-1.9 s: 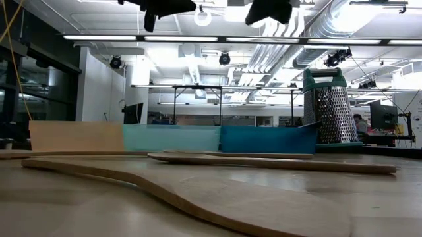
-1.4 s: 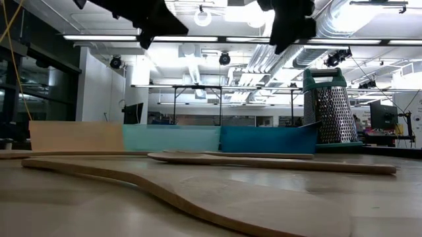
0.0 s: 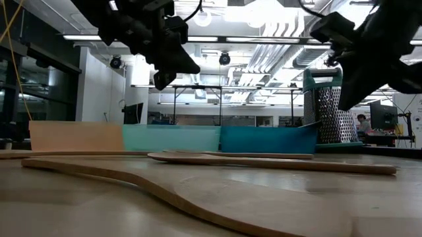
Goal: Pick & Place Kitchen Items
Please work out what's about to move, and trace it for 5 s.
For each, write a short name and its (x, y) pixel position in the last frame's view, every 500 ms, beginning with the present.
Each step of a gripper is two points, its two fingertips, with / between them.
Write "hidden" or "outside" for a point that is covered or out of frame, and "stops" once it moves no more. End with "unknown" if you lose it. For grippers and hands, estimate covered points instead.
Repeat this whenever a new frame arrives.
robot's right gripper: (342, 109)/(342, 109) (347, 121)/(347, 122) (351, 124)/(351, 124) (350, 124)/(350, 124) (350, 124)/(350, 124) (363, 131)/(364, 131) (388, 159)/(389, 159) (379, 160)/(380, 160) (390, 164)/(391, 165) (392, 176)/(392, 176) (399, 181)/(399, 181)

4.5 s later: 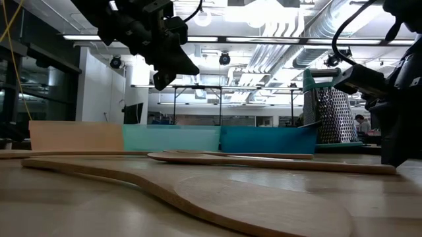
robot's left gripper: (197, 71)/(197, 71) (203, 72)/(200, 64) (215, 95)/(206, 89) (220, 117)/(207, 118) (217, 134)/(202, 138) (220, 132)/(205, 137) (236, 147)/(222, 153) (240, 149)/(227, 155) stops
robot's right gripper: (392, 176)/(392, 176) (399, 181)/(399, 181) (400, 182)/(401, 182) (399, 182)/(400, 182) (398, 181)/(398, 182) (397, 181)/(398, 182) (397, 181)/(398, 181) (377, 163)/(378, 163) (371, 159)/(372, 159) (382, 165)/(383, 165) (385, 172)/(386, 172)

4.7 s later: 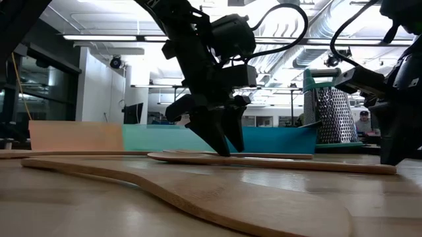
robot's left gripper: (239, 149)/(226, 155) (239, 149)/(226, 155) (234, 159)/(225, 164) (216, 185)/(212, 187) (208, 192)/(208, 192) (207, 191)/(207, 191) (236, 167)/(235, 167) (244, 159)/(234, 167) (248, 154)/(240, 161) (247, 164)/(237, 169) (243, 175)/(233, 178)
robot's right gripper: (386, 167)/(387, 167) (386, 173)/(386, 173) (386, 173)/(387, 174) (387, 174)/(388, 174) (387, 174)/(387, 174) (386, 173)/(386, 173) (387, 174)/(388, 174) (390, 175)/(391, 176) (393, 181)/(393, 181) (394, 182)/(395, 182) (396, 181)/(397, 181)

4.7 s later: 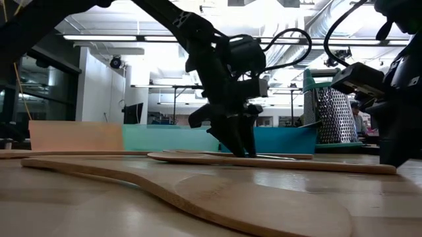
metal knife: (254, 155) (254, 156) (254, 157) (253, 157) (248, 157) (242, 157) (239, 156) (239, 156) (239, 156) (239, 156) (243, 156)
robot's left gripper: (247, 168)/(237, 172) (237, 180)/(227, 182) (235, 187)/(224, 188) (230, 188)/(229, 188) (229, 188)/(229, 188) (227, 148)/(227, 148) (228, 103)/(228, 103) (206, 75)/(206, 75) (186, 62)/(186, 62) (182, 57)/(182, 57) (182, 58)/(182, 58)
robot's right gripper: (396, 182)/(397, 182) (411, 186)/(411, 186) (400, 185)/(401, 185) (399, 184)/(400, 185) (395, 178)/(396, 178) (366, 148)/(367, 148) (277, 110)/(277, 110) (271, 127)/(271, 128) (287, 153)/(287, 153) (283, 156)/(283, 156) (285, 166)/(285, 166)

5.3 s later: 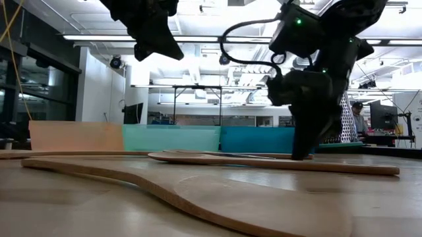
wooden spoon: (273, 164) (273, 164) (274, 164) (276, 164) (281, 166) (288, 168) (297, 170) stops
metal knife: (248, 156) (250, 157) (252, 157) (257, 157) (273, 159) (311, 164) (353, 169) (355, 170) stops
robot's right gripper: (306, 174)/(306, 174) (343, 183)/(343, 183) (279, 133)/(279, 133) (288, 162)/(288, 162) (314, 172)/(314, 172) (387, 190)/(387, 190) outside outside outside outside outside

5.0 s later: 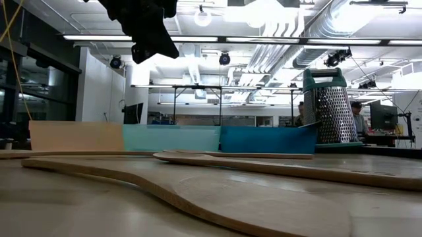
metal knife: (357, 171) (357, 171) (357, 171) (370, 171) (367, 173) stops
robot's left gripper: (177, 55)/(177, 55) (177, 56)/(177, 56) (176, 56)/(176, 56) (171, 61)/(171, 61) (171, 61)/(171, 61) (170, 60)/(170, 60) (170, 59)/(170, 59) (169, 59)/(169, 59) (165, 59)/(165, 59) stops

